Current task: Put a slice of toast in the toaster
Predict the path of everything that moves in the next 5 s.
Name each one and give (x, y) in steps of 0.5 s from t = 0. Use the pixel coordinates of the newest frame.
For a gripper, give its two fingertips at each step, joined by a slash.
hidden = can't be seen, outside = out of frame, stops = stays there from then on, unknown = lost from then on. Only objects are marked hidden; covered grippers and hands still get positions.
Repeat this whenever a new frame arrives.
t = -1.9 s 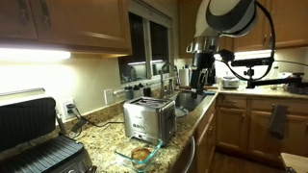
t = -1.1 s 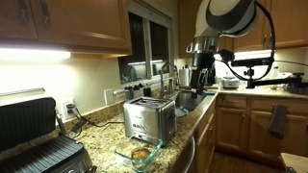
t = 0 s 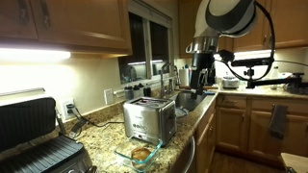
gripper: (199, 95)/(194, 98) (199, 95)/(194, 98) (199, 95)/(194, 98) (199, 95)/(194, 98) (199, 95)/(194, 99) (199, 95)/(193, 100) (197, 98)/(193, 103) (195, 99)/(190, 104) (191, 101)/(186, 107) (186, 104)/(181, 111) (181, 107)/(176, 115)

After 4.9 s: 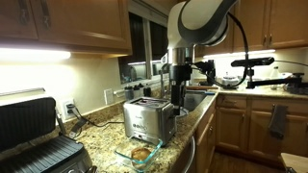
gripper: (181, 106)/(177, 114) (178, 108)/(175, 117) (175, 113)/(175, 123) (170, 117)/(171, 127) (163, 120)/(164, 131) (158, 125)/(159, 136) (154, 130)/(155, 142) (150, 135)/(151, 148) (147, 139)/(148, 152) (146, 143)/(146, 156) (145, 144)/(145, 157)

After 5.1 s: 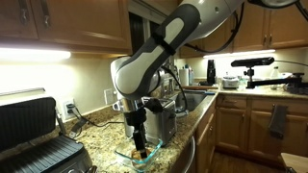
slice of toast: (141, 154) (141, 154) (141, 154) (139, 153) (137, 149) (136, 143) (134, 137) (134, 128) (137, 118) (140, 109) (141, 99)
gripper: (145, 144)/(145, 157) (144, 144)/(144, 157) (144, 147)/(144, 157) (142, 151)/(142, 154) (142, 150)/(141, 152) (139, 145)/(139, 147) (137, 134)/(136, 136) (137, 124)/(136, 126) (140, 114)/(139, 116) (144, 106)/(143, 108) (145, 96)/(145, 97)

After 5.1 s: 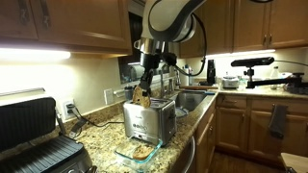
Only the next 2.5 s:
slice of toast: (141, 98) (145, 94) (147, 92) (146, 95) (146, 97) hidden
gripper: (146, 94)/(145, 96) (149, 91)/(148, 92) (151, 89)/(150, 90) (150, 92)/(149, 93) stops

